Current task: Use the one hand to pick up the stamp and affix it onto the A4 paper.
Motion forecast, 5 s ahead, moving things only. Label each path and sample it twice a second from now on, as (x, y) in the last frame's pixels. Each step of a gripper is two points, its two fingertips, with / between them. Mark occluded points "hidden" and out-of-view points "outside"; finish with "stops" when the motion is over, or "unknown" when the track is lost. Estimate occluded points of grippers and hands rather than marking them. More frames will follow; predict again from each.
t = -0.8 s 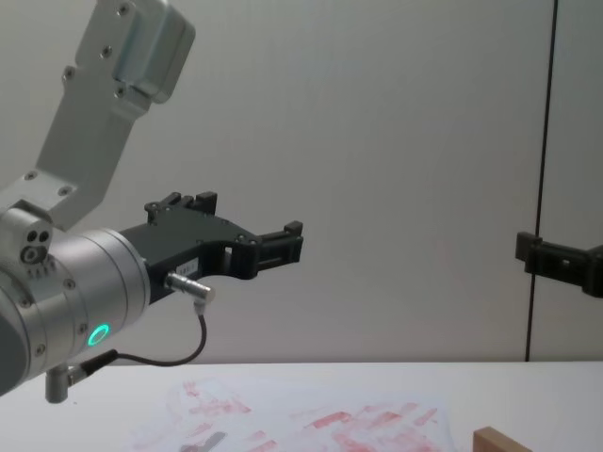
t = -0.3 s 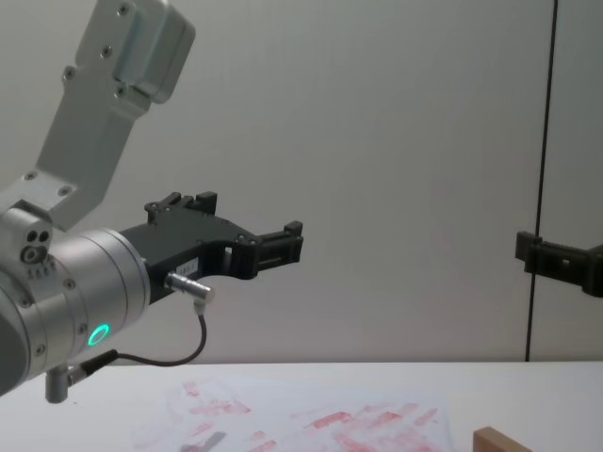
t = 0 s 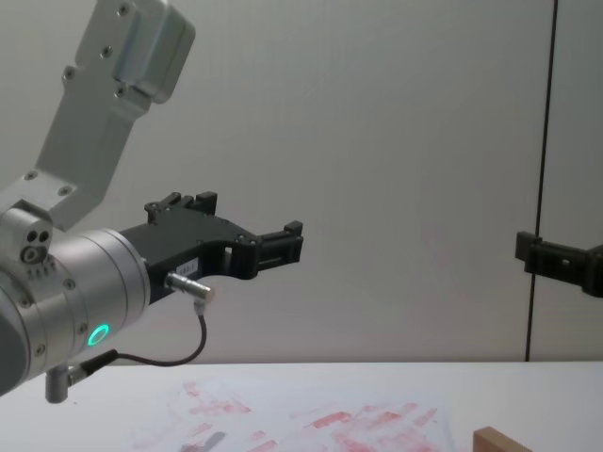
wooden stamp: (501, 450) (501, 450) (501, 450) (501, 450) (501, 450) (501, 450) (501, 450) (497, 450) (493, 450) (431, 447) (370, 442)
right gripper: (523, 245)/(601, 235) (539, 273)/(601, 261) (521, 330)/(591, 314) (504, 387)/(579, 367) (486, 435)/(566, 412) (469, 444)/(545, 425) (457, 450)/(526, 436) (464, 450)/(514, 439) (472, 450)/(501, 443) (411, 447)/(440, 437) (351, 443)/(379, 431)

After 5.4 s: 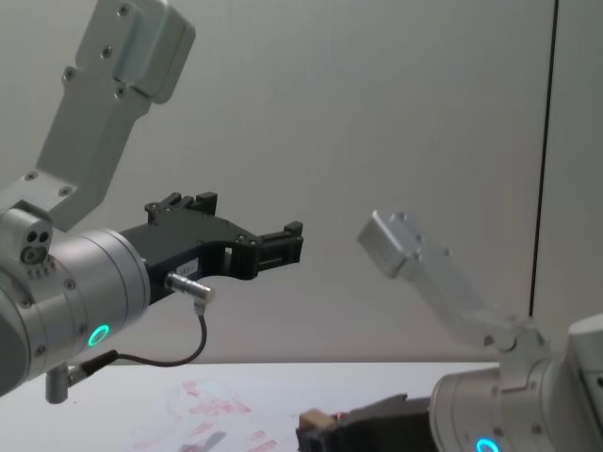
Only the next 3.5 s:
wooden stamp: (320, 438) (333, 403) (345, 368) (396, 360) (479, 395) (521, 436) (525, 449) (526, 450)
right gripper: (302, 439)/(330, 427) (314, 402)/(341, 392) (326, 365)/(352, 357) (376, 354)/(403, 347) (457, 390)/(486, 381) (499, 437)/(529, 425) (493, 449)/(532, 434) (480, 450)/(541, 434)

